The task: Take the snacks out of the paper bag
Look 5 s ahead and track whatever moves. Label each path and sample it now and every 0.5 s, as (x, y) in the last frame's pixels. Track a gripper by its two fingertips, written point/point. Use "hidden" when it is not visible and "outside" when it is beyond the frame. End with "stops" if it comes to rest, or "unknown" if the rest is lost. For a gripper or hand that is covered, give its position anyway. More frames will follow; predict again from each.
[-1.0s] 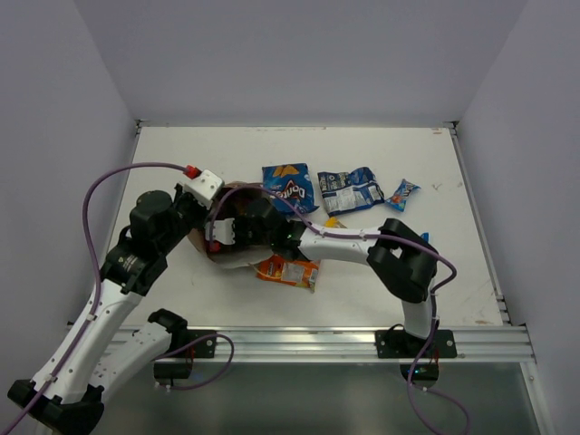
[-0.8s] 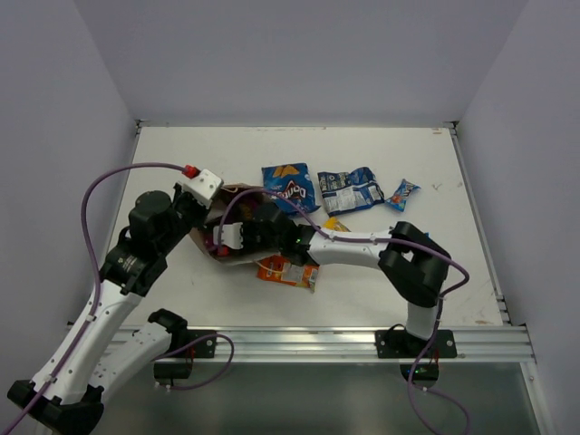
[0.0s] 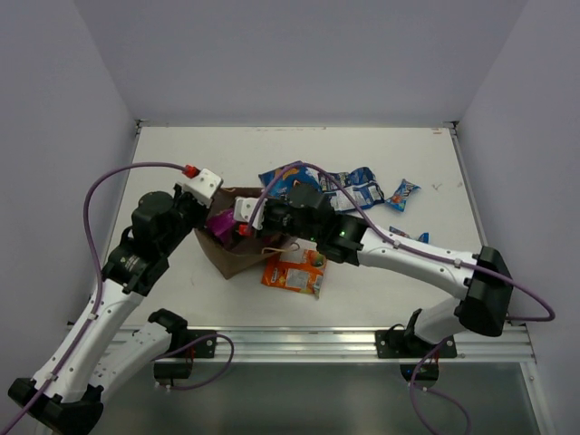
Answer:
brown paper bag: (241, 231) (236, 227) (234, 227) (233, 226) (232, 226) (231, 226) (232, 227) (232, 227) (232, 227) (231, 226) (228, 220)
purple candy pouch: (228, 227) (318, 149) (368, 150) (391, 162) (394, 157) stops
purple candy pouch: hidden (248, 221) (245, 222) (243, 223) (243, 222) (243, 222) (245, 220) (248, 219) (246, 220) (243, 215) (251, 191)
small blue candy packet: (401, 195) (401, 195) (405, 202) (409, 207) stops
robot's left gripper: (210, 193)/(210, 193) (198, 189)/(198, 189) (196, 186)/(196, 186) (198, 187)/(198, 187) (201, 187)/(201, 187) (204, 188)/(204, 188) (205, 192)/(205, 192) (204, 192)/(204, 192) (204, 193)/(204, 193) (204, 192)/(204, 192) (202, 187)/(202, 187)
robot's right gripper: (243, 205)/(244, 205) (343, 132)/(344, 132) (395, 142)/(395, 141) (384, 146)/(411, 139) (278, 173)/(304, 152) (227, 230)/(245, 211) (232, 223)/(252, 205) (232, 208)/(251, 184) (236, 225)/(251, 204) (243, 216)/(243, 215) (240, 180)/(240, 179)

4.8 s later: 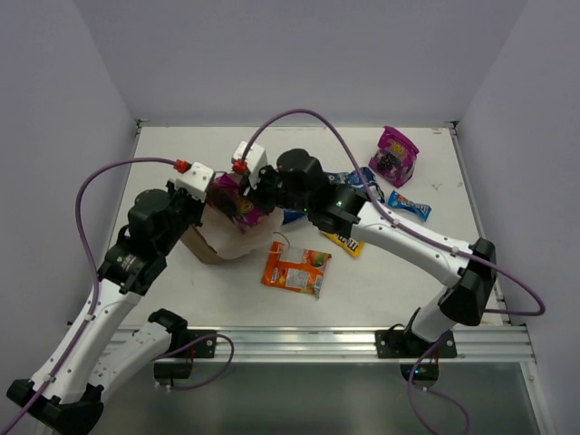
brown paper bag: (230, 222) (223, 215) (216, 207) (199, 197) (191, 191) (192, 188) (192, 182) (187, 162) stops
purple candy pouch: (237, 201) (280, 170) (308, 169) (284, 202) (273, 217) (264, 219) (258, 220) stops
robot's left gripper: (204, 189)/(204, 189) (194, 185)/(194, 185) (185, 179)/(185, 179) (153, 173)/(153, 173) (150, 169)/(150, 169) (151, 167)/(151, 167) (150, 161)/(150, 161) (149, 143)/(149, 143) (129, 139)/(160, 128) (110, 139)/(154, 133) (73, 176)/(124, 168)
robot's right gripper: (240, 191)/(240, 191) (263, 151)/(264, 150) (352, 158)/(353, 157) (285, 209)/(285, 208) (270, 203)/(270, 202) (247, 214)/(249, 213) (251, 201)/(277, 181) (312, 204)/(342, 181) (320, 216)/(350, 195) (396, 178)/(438, 171) (481, 190)/(524, 191)

